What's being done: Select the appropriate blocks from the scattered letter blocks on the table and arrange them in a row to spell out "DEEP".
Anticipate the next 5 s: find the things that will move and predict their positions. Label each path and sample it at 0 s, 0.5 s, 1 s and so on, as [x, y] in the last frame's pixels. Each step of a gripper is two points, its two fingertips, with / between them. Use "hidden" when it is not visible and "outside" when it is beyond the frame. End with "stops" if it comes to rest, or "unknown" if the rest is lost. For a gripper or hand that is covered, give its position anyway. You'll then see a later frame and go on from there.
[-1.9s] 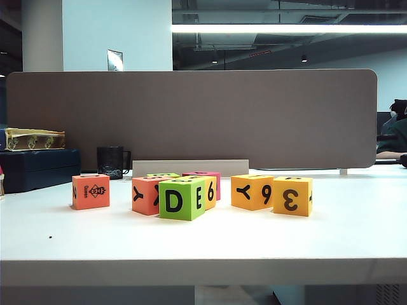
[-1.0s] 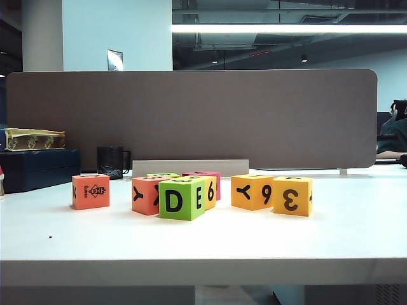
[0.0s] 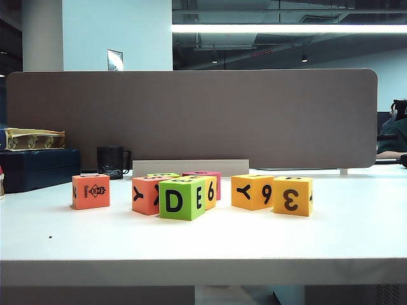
robot's left gripper: outside outside outside outside outside outside outside [16, 14]/[17, 14] [51, 47]/[51, 46] [95, 85]/[95, 85] [99, 124]/[102, 124]
robot's right gripper: outside outside outside outside [346, 2]/[346, 2] [335, 21]/[335, 21] [333, 19]/[333, 19] [333, 21]/[333, 21] [333, 21]/[333, 21] [333, 22]/[333, 22] [338, 29]/[338, 29]

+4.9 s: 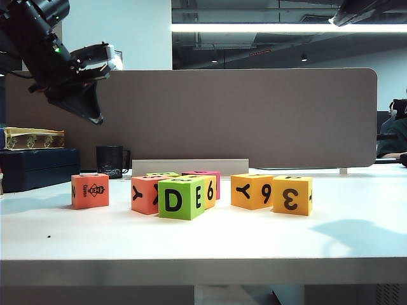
orange block marked D, 2 and Queen: [91, 192] [91, 192] [91, 192] [91, 192] [99, 190] [98, 192] [97, 193] [97, 193] [94, 173] [101, 162] [118, 170]
robot's left gripper: [100, 122]/[103, 122] [88, 139]/[109, 140] [88, 162]/[109, 169] [88, 188]/[103, 194] [91, 180]/[111, 180] [95, 152]/[111, 152] [87, 164]/[115, 168] [93, 183]/[112, 186] [84, 178]/[97, 179] [90, 159]/[108, 154] [118, 163]/[138, 160]

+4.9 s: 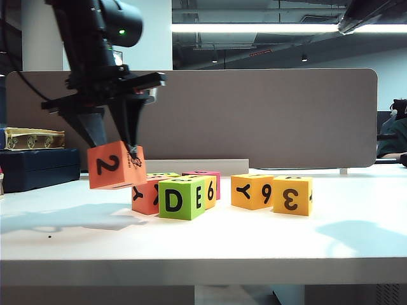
orange block marked D, 2 and Queen: [117, 165] [125, 193] [135, 203] [136, 206] [134, 209] stops
robot's left gripper: [111, 162]/[130, 158] [119, 195]/[140, 193] [115, 198]/[155, 193] [117, 198]/[160, 193] [116, 212]/[163, 208] [118, 191]/[171, 187] [138, 137]/[172, 147] [146, 151]/[168, 162] [152, 154]/[173, 163] [154, 164]/[175, 175] [160, 175]/[174, 182]

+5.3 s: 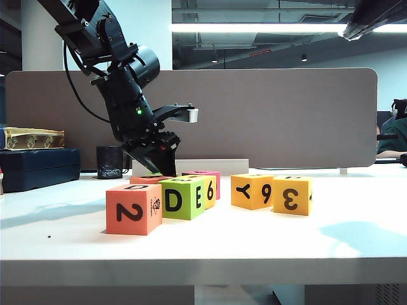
green block marked E, 7 and Nest: [164, 189] [167, 126] [179, 118] [197, 137] [203, 172] [200, 185] [198, 193] [198, 213] stops
robot's left gripper: [160, 174]/[174, 180] [161, 118]/[180, 116] [170, 116]/[196, 103] [187, 136]/[218, 129] [188, 166]/[222, 165] [186, 179]/[221, 180] [185, 182]/[220, 184] [181, 203]/[218, 206] [167, 220]/[218, 228] [174, 197]/[223, 202] [171, 180]/[217, 185]
robot's right gripper: [348, 41]/[348, 41] [346, 38]/[346, 38] [342, 35]/[342, 35] [343, 35]/[343, 35] [343, 35]/[343, 35] [352, 44]/[352, 44] [379, 63]/[379, 63] [381, 64]/[381, 64] stops

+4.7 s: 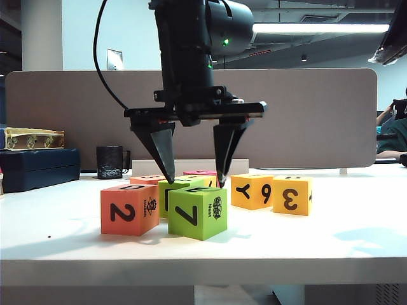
green block marked E, 7 and Nest: [198, 213] [198, 213] [198, 213] [199, 213] [193, 212] [180, 211] [170, 211] stops
robot's left gripper: [173, 183]/[221, 187] [175, 182]/[221, 186] [181, 184]/[225, 189] [190, 193]/[220, 197] [182, 194]/[216, 197] [170, 195]/[206, 197] [154, 194]/[191, 197] [168, 170]/[207, 171] [171, 147]/[199, 155] [197, 137]/[230, 141] [187, 163]/[222, 165]

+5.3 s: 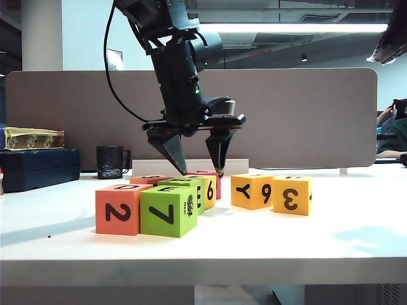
yellow block marked E, 6 and Alligator: [196, 193] [197, 193] [209, 173] [219, 162] [228, 186] [231, 199] [230, 206] [228, 212] stops
robot's left gripper: [187, 173]/[221, 176] [188, 183]/[213, 186] [201, 152]/[225, 150] [210, 157]/[242, 146] [217, 185]/[251, 181] [218, 197]/[253, 194] [208, 205]/[253, 202] [215, 190]/[261, 183] [241, 166]/[282, 159] [269, 164]/[309, 157] [276, 183]/[316, 178]
robot's right gripper: [381, 64]/[381, 64] [381, 64]/[381, 64] [381, 64]/[381, 64] [378, 62]/[378, 62] [378, 62]/[378, 62] [378, 62]/[378, 62] [378, 62]/[378, 62] [378, 62]/[378, 62] [379, 54]/[379, 54] [391, 34]/[391, 34] [392, 35]/[392, 35]

